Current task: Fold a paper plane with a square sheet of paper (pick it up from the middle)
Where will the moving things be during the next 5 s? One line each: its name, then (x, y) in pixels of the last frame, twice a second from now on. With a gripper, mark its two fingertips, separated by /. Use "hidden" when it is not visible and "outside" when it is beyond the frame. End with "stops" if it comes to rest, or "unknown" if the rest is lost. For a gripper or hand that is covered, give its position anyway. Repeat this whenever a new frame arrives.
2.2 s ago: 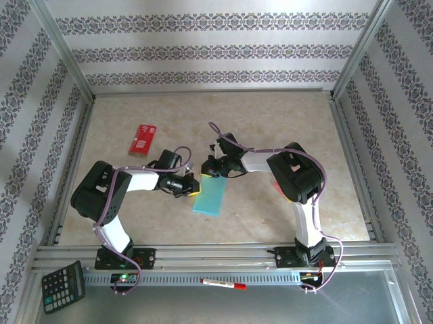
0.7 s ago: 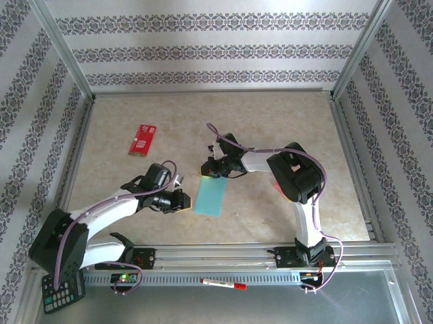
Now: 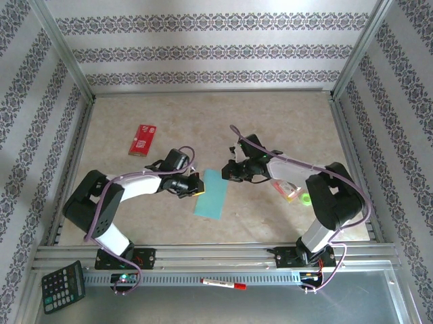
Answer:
robot's left gripper: (204, 191)/(204, 191) (207, 202)/(207, 202) (208, 196)/(209, 196) (208, 197)/(208, 197) (208, 197)/(208, 197) (208, 197)/(208, 197) (208, 197)/(208, 197) (208, 197)/(208, 197) (208, 197)/(208, 197) (206, 197)/(211, 196) (209, 200)/(220, 207)
robot's right gripper: (222, 177)/(223, 177) (215, 178)/(215, 178) (222, 180)/(226, 181) (224, 210)/(231, 210) (224, 210)/(230, 211) (221, 210)/(227, 210) (216, 207)/(223, 208) (217, 201)/(225, 202) (217, 194)/(223, 195) (221, 194)/(221, 194) (223, 195)/(223, 195)

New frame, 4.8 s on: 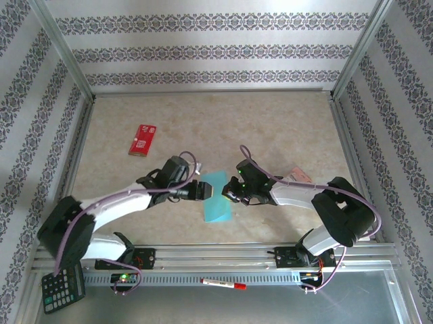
robot's left gripper: (203, 192)/(212, 193) (211, 208)/(224, 221) (220, 209)/(223, 212) (220, 210)/(220, 210) (222, 212)/(222, 212) (217, 206)/(217, 206) (216, 206)/(216, 206) stops
robot's right gripper: (223, 194)/(223, 194) (223, 195)/(223, 195) (224, 196)/(224, 196) (229, 187)/(233, 192) (221, 181)/(223, 183) (224, 186)/(225, 186) stops

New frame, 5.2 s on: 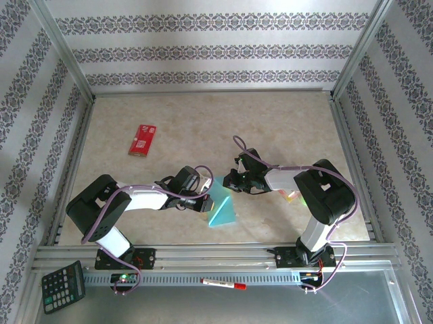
robot's right gripper: (224, 186)/(224, 186) (223, 185)/(224, 186) (224, 182)/(227, 184) (226, 191)/(227, 191) (214, 217)/(214, 217) (209, 219)/(209, 219) (209, 219)/(209, 219) (209, 221)/(209, 221) (210, 227)/(210, 227) (210, 213)/(210, 213) (211, 217)/(211, 217)

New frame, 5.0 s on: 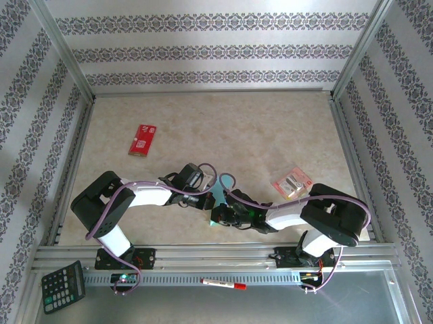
robot's right gripper: (211, 217)/(211, 217) (210, 224)/(210, 224) (211, 216)/(211, 216) (210, 217)/(210, 217) (209, 223)/(209, 223) (213, 211)/(213, 211) (222, 203)/(222, 203) (221, 202)/(221, 202) (224, 203)/(224, 203) stops

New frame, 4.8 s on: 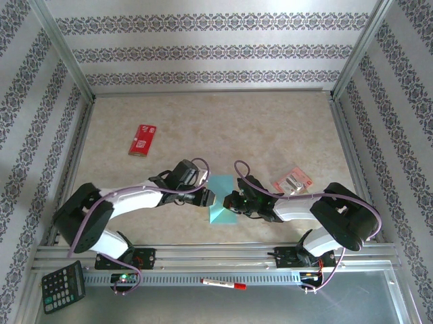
robot's left gripper: (208, 199)/(214, 200) (216, 219)/(216, 219) (213, 219)/(214, 219) stops
robot's right gripper: (224, 204)/(224, 204) (224, 204)/(224, 204) (224, 204)/(224, 204) (224, 203)/(224, 203) (218, 209)/(218, 209) (217, 214)/(217, 214) (218, 214)/(218, 214) (222, 208)/(222, 208) (229, 200)/(229, 200) (235, 194)/(235, 194) (223, 208)/(223, 208)

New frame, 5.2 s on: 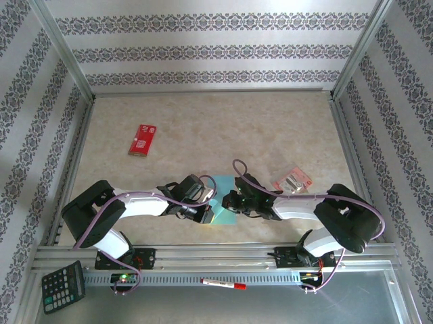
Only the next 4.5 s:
robot's left gripper: (212, 220)/(212, 220) (211, 220)/(211, 220) (211, 220)/(211, 220) (211, 219)/(211, 219) (217, 213)/(218, 213) (218, 213)/(218, 213) (220, 214)/(220, 214) (219, 215)/(219, 215) (216, 219)/(216, 219) (211, 222)/(211, 222)
robot's right gripper: (223, 204)/(223, 204) (234, 194)/(234, 194) (222, 203)/(222, 203) stops

